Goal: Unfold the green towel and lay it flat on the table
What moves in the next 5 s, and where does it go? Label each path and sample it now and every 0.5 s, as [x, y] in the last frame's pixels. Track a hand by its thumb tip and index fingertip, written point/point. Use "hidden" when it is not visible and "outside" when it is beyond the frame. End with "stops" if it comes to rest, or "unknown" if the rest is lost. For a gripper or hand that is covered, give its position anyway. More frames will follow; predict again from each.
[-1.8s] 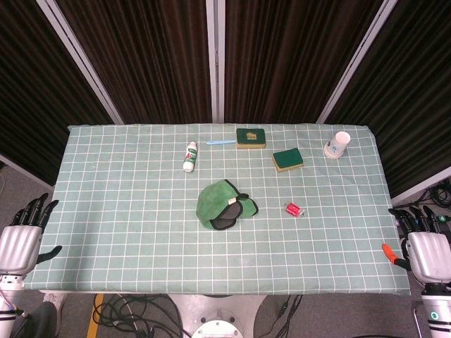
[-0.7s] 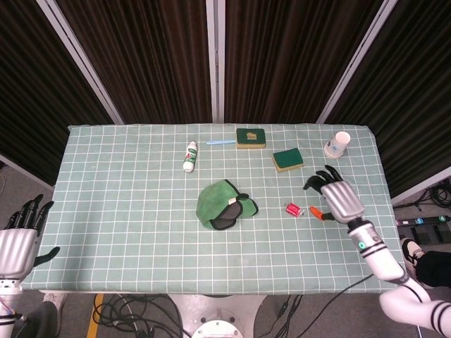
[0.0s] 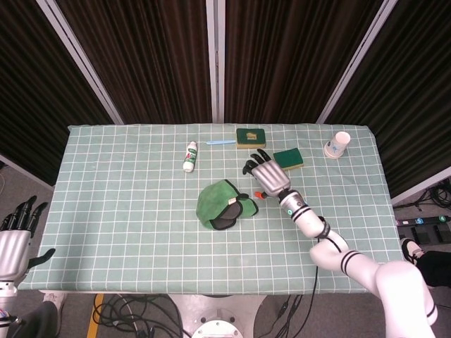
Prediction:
green towel: [223, 205] [223, 205] [223, 205] [223, 206] [223, 205] [222, 204] [221, 202] [225, 199] [235, 195] [238, 183] [228, 181]
left hand: [54, 249]/[46, 204] [48, 253]/[39, 206] [49, 254]/[40, 207] [49, 255]/[41, 209] [49, 256]/[39, 210] [48, 256]/[38, 210] [47, 256]/[37, 210] [54, 252]/[44, 206] [80, 231]/[72, 188] [121, 212]/[117, 174] [152, 201]/[147, 171]
right hand: [255, 193]/[244, 173] [243, 194]/[231, 174] [238, 199]/[225, 182] [233, 206]/[221, 190] [231, 204]/[221, 188] [227, 198]/[217, 185] [226, 192]/[218, 182] [231, 185]/[226, 180] [237, 182]/[233, 176] [234, 165]/[227, 155] [219, 161]/[213, 152]

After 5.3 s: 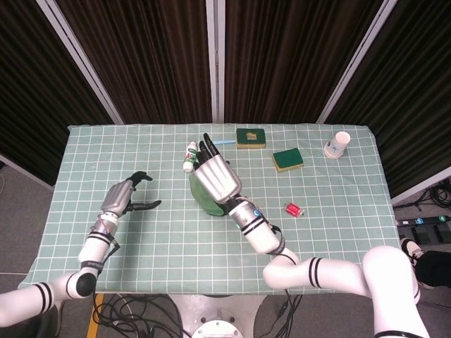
green towel: [211, 189] [203, 193] [202, 192] [202, 189] [203, 189] [203, 190] [202, 189] [202, 190] [200, 190] [198, 190] [202, 188]
left hand: [161, 201]/[151, 179] [167, 197]/[159, 185] [184, 206]/[173, 185] [190, 206]/[178, 186] [190, 209]/[177, 190] [192, 205]/[180, 193] [192, 209]/[181, 192] [188, 213]/[179, 200] [178, 211]/[178, 201] [165, 205]/[167, 194] [148, 191]/[149, 179]
right hand: [201, 171]/[195, 165] [185, 171]/[179, 165] [178, 168]/[173, 161] [178, 163]/[172, 157] [181, 162]/[175, 155] [186, 163]/[180, 156] [179, 163]/[173, 156] [190, 162]/[184, 154] [195, 165]/[187, 157] [212, 177]/[207, 165] [230, 175]/[226, 164]

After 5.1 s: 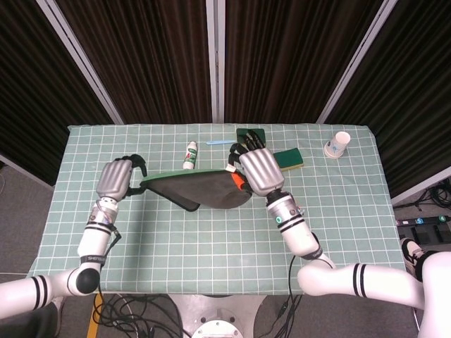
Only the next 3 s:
green towel: [203, 187] [190, 171] [187, 182] [192, 204] [198, 218] [203, 226] [204, 227]
left hand: [144, 188]/[145, 175] [133, 169]/[133, 157] [136, 194]/[137, 183] [144, 228]/[148, 216] [148, 249]/[159, 225] [146, 251]/[162, 216] [129, 233]/[134, 196]
right hand: [233, 174]/[230, 163] [229, 158]/[227, 150] [230, 179]/[228, 171] [237, 212]/[233, 205] [241, 236]/[236, 228] [245, 256]/[234, 233] [271, 251]/[257, 214]

